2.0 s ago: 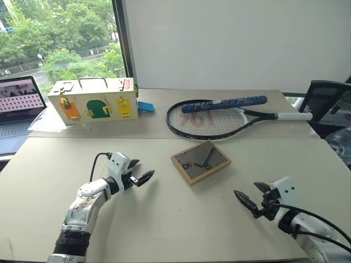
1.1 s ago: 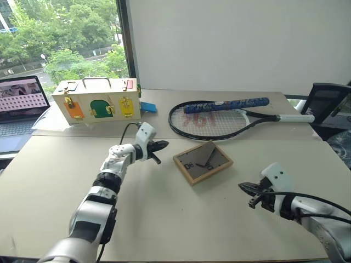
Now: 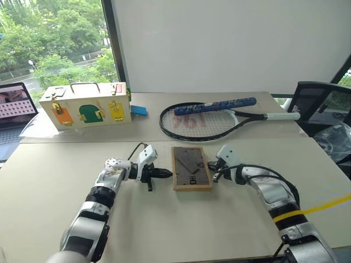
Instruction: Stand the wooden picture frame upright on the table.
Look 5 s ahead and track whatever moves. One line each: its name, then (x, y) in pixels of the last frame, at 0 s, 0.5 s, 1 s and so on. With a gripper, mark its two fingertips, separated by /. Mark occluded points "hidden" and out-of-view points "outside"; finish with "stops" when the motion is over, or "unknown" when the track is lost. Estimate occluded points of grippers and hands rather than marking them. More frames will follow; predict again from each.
wooden picture frame: (191, 168) (187, 175) (184, 177) (183, 179) (183, 179) (183, 179) (185, 178) stops
left gripper: (172, 173)/(173, 174) (169, 179)/(170, 181) (163, 177)/(164, 178) (160, 177)/(161, 179) (153, 191)/(155, 193) (158, 195)/(159, 196) (154, 182)/(155, 183) (150, 170)/(151, 171) (151, 167)/(154, 166) (157, 174)/(166, 169) (167, 182)/(178, 177)
right gripper: (208, 163)/(207, 164) (205, 169)/(203, 170) (206, 183)/(204, 185) (204, 189)/(202, 191) (206, 179)/(205, 180) (210, 172)/(208, 173) (217, 178)/(215, 179) (224, 183)/(223, 185) (225, 183)/(223, 185) (219, 184)/(218, 186) (213, 180)/(211, 181)

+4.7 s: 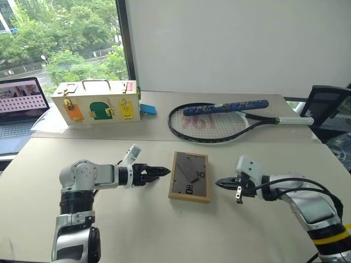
wooden picture frame: (187, 176) (187, 177) (187, 177) (188, 176) (189, 173) (191, 174) (187, 173) (184, 173) (185, 175) (183, 174) (184, 157)
left gripper: (160, 178)/(171, 172) (171, 185)/(182, 180) (178, 191)/(188, 187) (178, 192)/(185, 189) (179, 190)/(185, 187) (180, 190)/(186, 187) (176, 186)/(182, 185) (173, 186)/(178, 185) (173, 188)/(178, 187) (166, 187)/(171, 187) (152, 179)/(157, 184)
right gripper: (217, 181)/(215, 183) (210, 179)/(209, 180) (209, 174)/(208, 176) (209, 164)/(207, 167) (203, 157)/(200, 167) (203, 161)/(200, 180) (223, 156)/(217, 178) (223, 145)/(217, 166) (203, 142)/(202, 155) (201, 147)/(201, 152) (200, 148)/(200, 153)

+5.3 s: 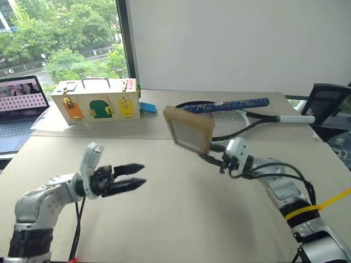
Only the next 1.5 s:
wooden picture frame: (189, 130) (190, 139) (191, 150) (193, 153)
left gripper: (145, 166)/(147, 180) (147, 163)/(154, 179) (151, 170)/(157, 187) (155, 172)/(161, 188)
right gripper: (202, 146)/(198, 154) (198, 163)/(193, 168) (199, 171)/(193, 177) (199, 175)/(193, 181)

